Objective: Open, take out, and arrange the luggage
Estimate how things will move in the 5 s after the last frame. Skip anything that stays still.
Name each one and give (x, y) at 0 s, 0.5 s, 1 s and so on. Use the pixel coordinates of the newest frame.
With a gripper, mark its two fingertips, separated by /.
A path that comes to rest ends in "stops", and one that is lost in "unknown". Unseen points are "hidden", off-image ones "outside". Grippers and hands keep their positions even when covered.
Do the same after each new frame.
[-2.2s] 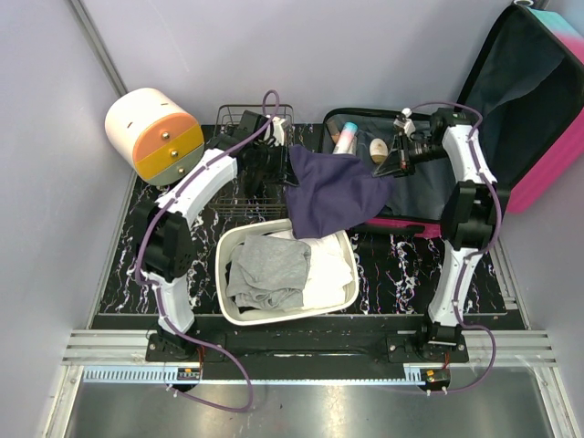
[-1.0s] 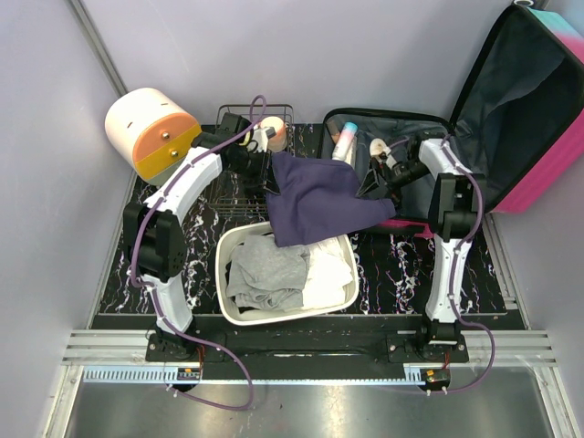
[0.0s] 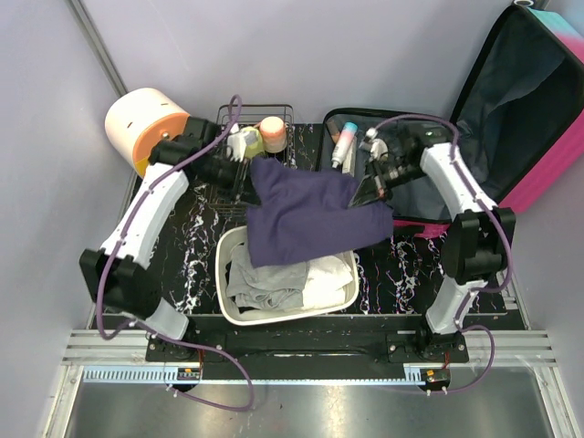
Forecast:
navy purple garment: (312, 213) (295, 250) (288, 266) (258, 271) (190, 272) (139, 274) stops
white laundry basin: (287, 272) (287, 272) (287, 272) (258, 270) (194, 270) (141, 276) stops
left gripper: (261, 205)/(260, 202) (240, 240)/(243, 237) (260, 251)/(274, 235) (262, 263)/(279, 248) (211, 275)/(228, 267) (166, 269)/(181, 261) (173, 212)/(189, 191) (169, 146)/(183, 110) (174, 160)/(191, 141) (168, 147)/(175, 129) (169, 142)/(175, 128)
right gripper: (349, 205)/(352, 206) (329, 245)/(333, 245) (347, 212)/(364, 212) (372, 187)/(394, 190) (379, 181)/(400, 185) (376, 175)/(398, 180) (372, 158)/(393, 163) (364, 126)/(386, 131) (359, 127)/(379, 132) stops

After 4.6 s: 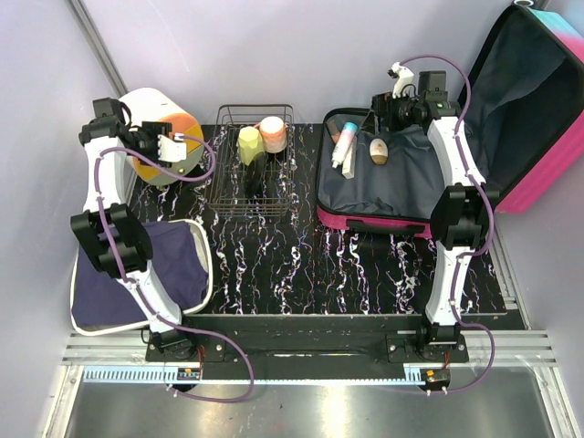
wire dish rack: (253, 161) (253, 161) (253, 161) (253, 161) (253, 161) (253, 161) (253, 161) (253, 161) (258, 160) (267, 159) (272, 158)
yellow-green cup: (250, 144) (250, 144) (250, 144) (250, 144) (250, 144) (250, 144) (250, 144) (251, 144) (254, 144) (262, 143) (268, 142)
pink mug: (272, 134) (272, 134) (272, 134) (272, 134) (272, 134) (272, 134) (272, 134) (272, 134) (275, 134) (283, 131) (289, 130)
black plate: (255, 174) (255, 174) (255, 174) (255, 174) (255, 174) (255, 174) (255, 174) (255, 174) (260, 174) (270, 172) (275, 171)
left gripper: (167, 144)/(171, 126) (170, 141)/(177, 128) (173, 143)/(179, 134) (177, 148)/(181, 139) (177, 144)/(182, 135) (176, 142)/(181, 132) (181, 138)/(186, 127) (205, 142)/(210, 126) (213, 163)/(217, 151) (195, 147)/(202, 136) (163, 126)/(174, 116)
right gripper: (359, 130)/(379, 133) (358, 132)/(378, 136) (358, 133)/(378, 136) (360, 133)/(379, 137) (360, 133)/(379, 137) (357, 132)/(376, 136) (348, 131)/(368, 136) (324, 135)/(343, 139) (320, 149)/(339, 149) stops

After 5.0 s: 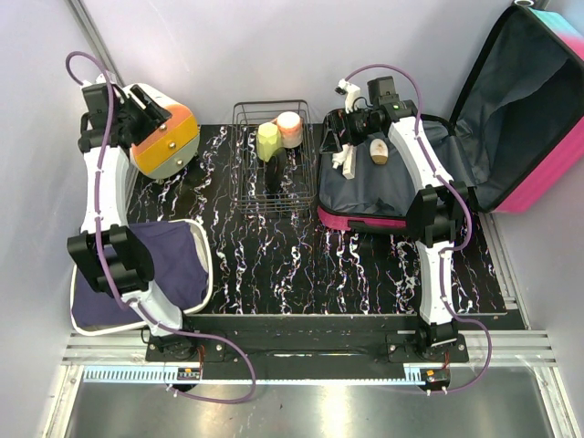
round three-drawer organizer: (151, 130) (151, 130) (151, 130) (151, 130) (161, 128) (180, 125) stops
white, pink and blue bottle: (344, 143) (344, 143) (344, 143) (344, 143) (344, 143) (344, 143) (344, 143) (344, 143) (344, 143) (341, 145) (326, 124)
left gripper: (161, 125)/(172, 115) (163, 130)/(171, 118) (164, 129)/(169, 119) (165, 128)/(168, 121) (177, 126)/(179, 122) (200, 131)/(202, 127) (209, 158)/(219, 138) (209, 154)/(213, 119) (209, 133)/(199, 95) (210, 135)/(201, 97) (236, 130)/(222, 93)
right gripper: (320, 151)/(339, 151) (322, 149)/(341, 149) (326, 146)/(342, 146) (328, 145)/(344, 145) (328, 146)/(344, 146) (329, 148)/(345, 148) (331, 149)/(347, 149) (336, 141)/(351, 143) (343, 130)/(355, 136) (337, 131)/(350, 137) (322, 108)/(334, 115)

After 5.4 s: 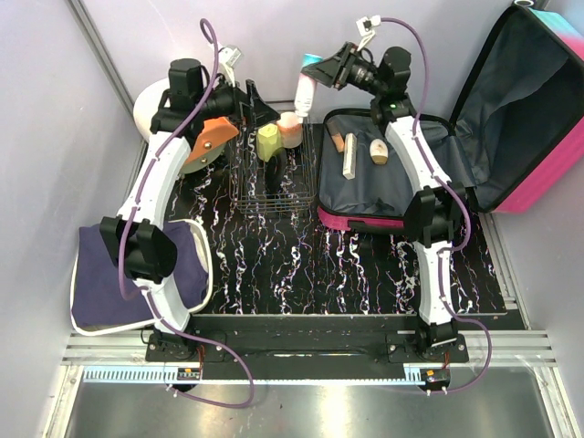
white, pink and blue bottle: (306, 87) (293, 95) (286, 101) (285, 101) (244, 102) (182, 103) (187, 114) (190, 119) (192, 124) (193, 130) hidden
left gripper: (278, 119)/(254, 86) (288, 117)/(267, 97) (292, 112)/(277, 100) (290, 108)/(280, 100) (249, 111)/(243, 100) (186, 116)/(186, 99) (190, 123)/(191, 109) (191, 128)/(194, 113) (192, 129)/(200, 103) (191, 127)/(201, 102) (189, 128)/(199, 118)
right gripper: (302, 70)/(312, 78) (288, 80)/(298, 86) (280, 85)/(290, 90) (278, 86)/(288, 91) (283, 87)/(300, 95) (294, 87)/(319, 99) stops

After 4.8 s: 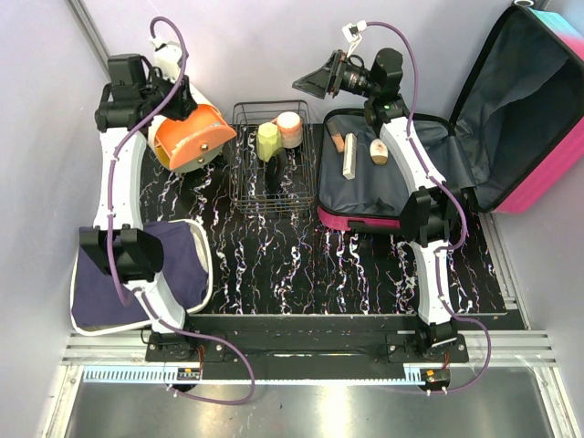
left gripper: (185, 119)/(196, 106) (195, 146)/(204, 144) (183, 130)/(192, 129) (180, 134)/(189, 130) (180, 143)/(190, 135) (181, 149)/(189, 138) (183, 147)/(190, 136) (187, 143)/(190, 138) (192, 156)/(195, 152) (195, 171)/(208, 153) (199, 155)/(184, 125)
right gripper: (292, 85)/(318, 97) (292, 89)/(318, 101) (292, 90)/(318, 102) (293, 93)/(318, 105) (293, 98)/(319, 108) (294, 102)/(319, 112) (295, 98)/(320, 108) (296, 96)/(320, 106) (296, 98)/(320, 108) (297, 110)/(320, 119) (344, 110)/(361, 115)

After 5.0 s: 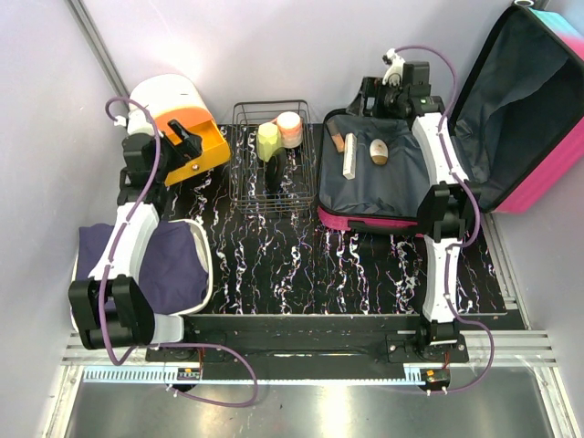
long white box: (349, 156) (349, 156) (348, 156) (338, 126) (305, 76) (292, 88) (257, 104) (214, 120) (189, 138) (179, 154) (184, 156)
left gripper: (199, 153)/(182, 123) (195, 150)/(183, 116) (198, 150)/(186, 114) (235, 117)/(214, 92) (285, 123)/(263, 94) (295, 122)/(274, 94) (263, 133)/(247, 105) (218, 149)/(208, 120) (181, 162)/(186, 136) (166, 161)/(184, 133) (169, 145)/(184, 110)
right gripper: (348, 110)/(364, 115) (340, 152)/(357, 155) (344, 156)/(353, 157) (334, 130)/(344, 133) (304, 86)/(314, 91) (291, 98)/(301, 103) (289, 100)/(304, 110) (289, 100)/(313, 115) (294, 103)/(319, 118) (298, 104)/(322, 119) (322, 106)/(342, 114)

